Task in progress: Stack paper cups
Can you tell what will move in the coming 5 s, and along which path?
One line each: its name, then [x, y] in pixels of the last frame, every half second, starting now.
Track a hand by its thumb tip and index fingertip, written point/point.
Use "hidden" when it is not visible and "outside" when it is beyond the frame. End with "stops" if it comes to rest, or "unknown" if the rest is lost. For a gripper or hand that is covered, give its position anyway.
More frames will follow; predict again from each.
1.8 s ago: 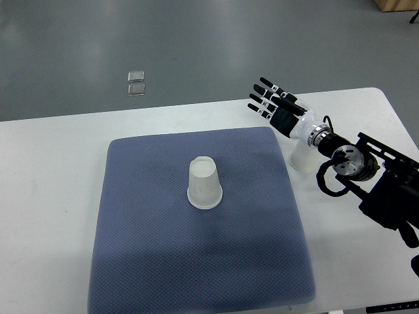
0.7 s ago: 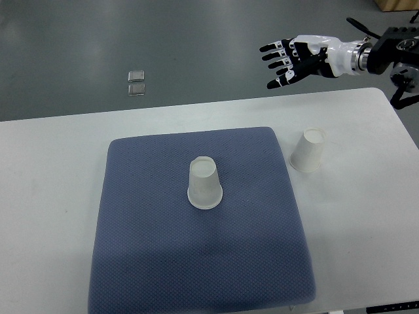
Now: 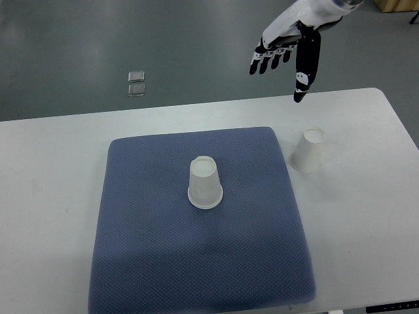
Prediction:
black and white robot hand: [297, 101]/[251, 73] [306, 114]/[268, 87] [314, 128]/[283, 101] [314, 141]/[288, 113] [316, 147]/[292, 120] [318, 152]/[294, 124] [320, 155]/[297, 128] [323, 155]/[302, 130] [325, 152]/[308, 129] [327, 147]/[314, 128] [326, 146]/[312, 126]

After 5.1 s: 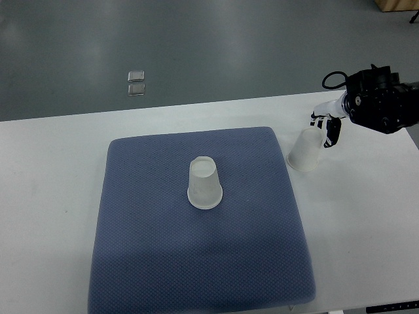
white paper cup: [305, 150] [304, 150] [303, 149] [302, 138] [267, 134] [232, 130] [204, 130] [201, 139] [202, 149] [203, 159] [203, 168]
black and white robot hand: [325, 147]/[312, 126] [317, 151]/[300, 129] [312, 151]/[294, 129] [310, 137]/[299, 122] [275, 133]/[259, 117] [240, 128]/[220, 113] [211, 129]/[188, 113] [208, 138]/[186, 122] [209, 149]/[188, 133] [210, 155]/[187, 136] [211, 158]/[185, 137]

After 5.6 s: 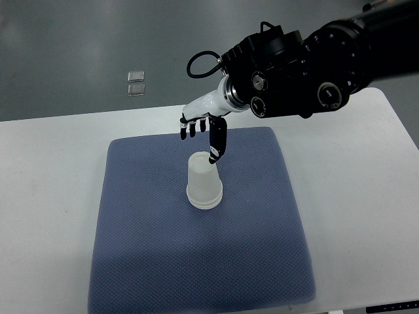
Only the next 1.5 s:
black and white robot hand: [211, 162]/[183, 139] [208, 137]/[186, 108] [206, 51]/[208, 22] [249, 40]/[262, 31]

